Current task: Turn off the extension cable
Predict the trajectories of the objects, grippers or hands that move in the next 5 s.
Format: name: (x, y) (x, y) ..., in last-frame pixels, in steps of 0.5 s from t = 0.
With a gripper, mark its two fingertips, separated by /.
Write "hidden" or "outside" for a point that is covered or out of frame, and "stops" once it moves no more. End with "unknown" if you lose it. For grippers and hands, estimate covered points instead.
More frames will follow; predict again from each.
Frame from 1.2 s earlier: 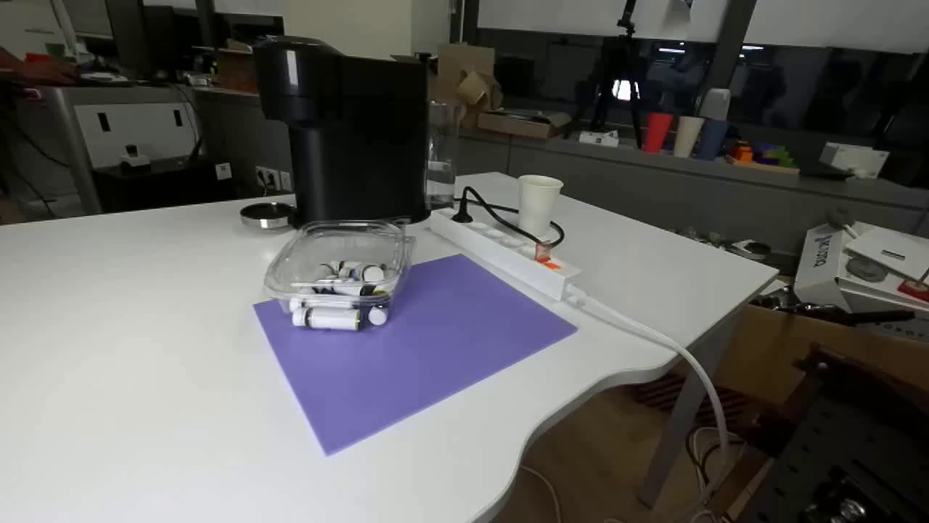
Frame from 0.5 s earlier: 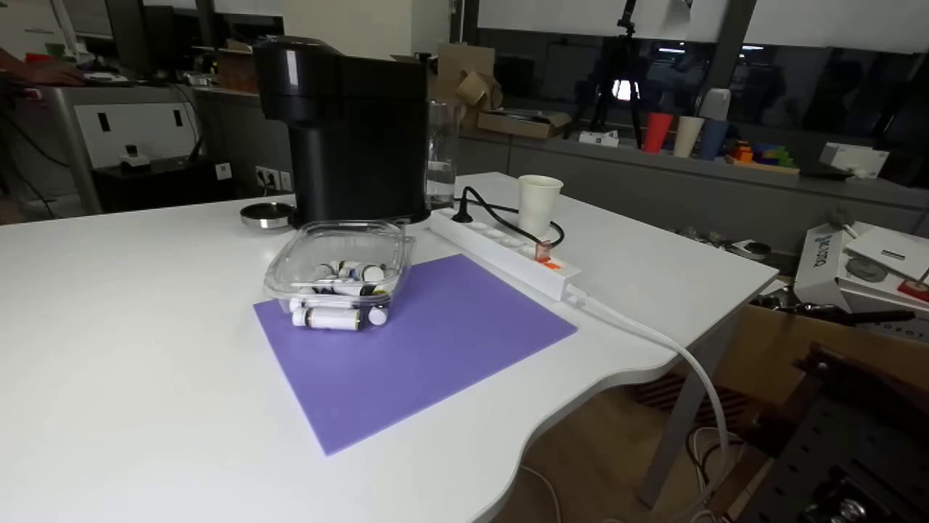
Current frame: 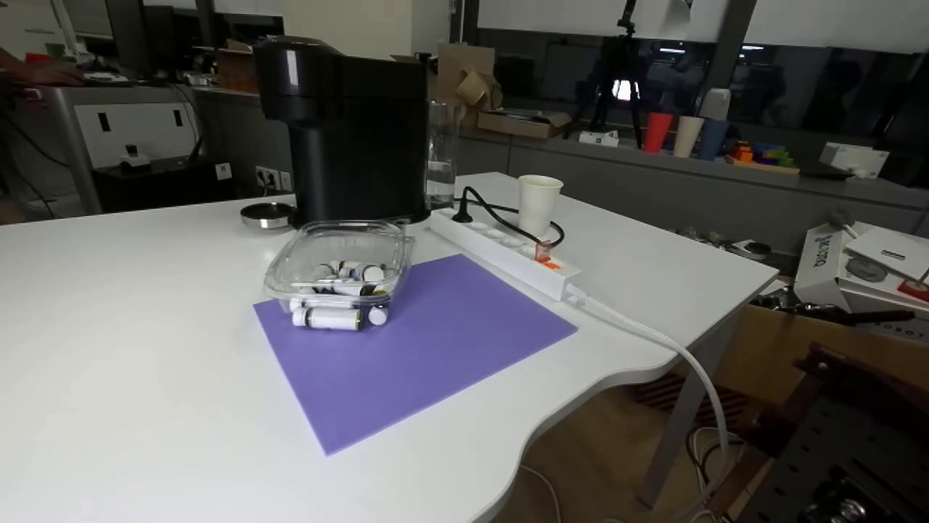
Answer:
black robot gripper: outside outside outside (540, 132)/(600, 134) (551, 187)/(582, 186) (556, 230)/(566, 228) (550, 244)/(557, 243) (549, 250)/(556, 249) (552, 257)/(558, 256) (557, 264)/(563, 263) (551, 265)/(557, 264)

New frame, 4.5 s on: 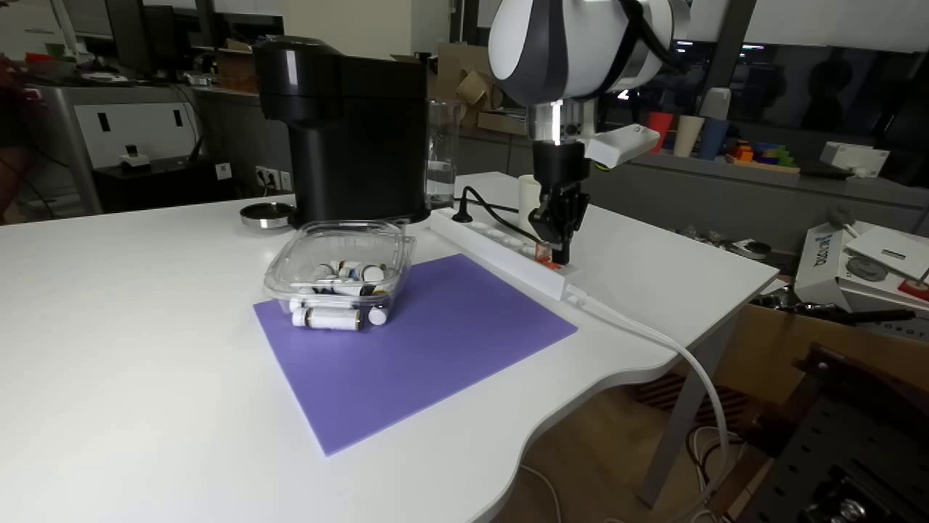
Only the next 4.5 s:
black robot gripper: (557, 264)/(563, 263) (551, 265)/(558, 264) (545, 266)/(552, 264) (539, 267)/(546, 265) (541, 267)/(549, 266) (544, 261)/(552, 260) (541, 248)/(549, 247) (537, 236)/(546, 234) (523, 218)/(541, 211) (509, 206)/(539, 193)

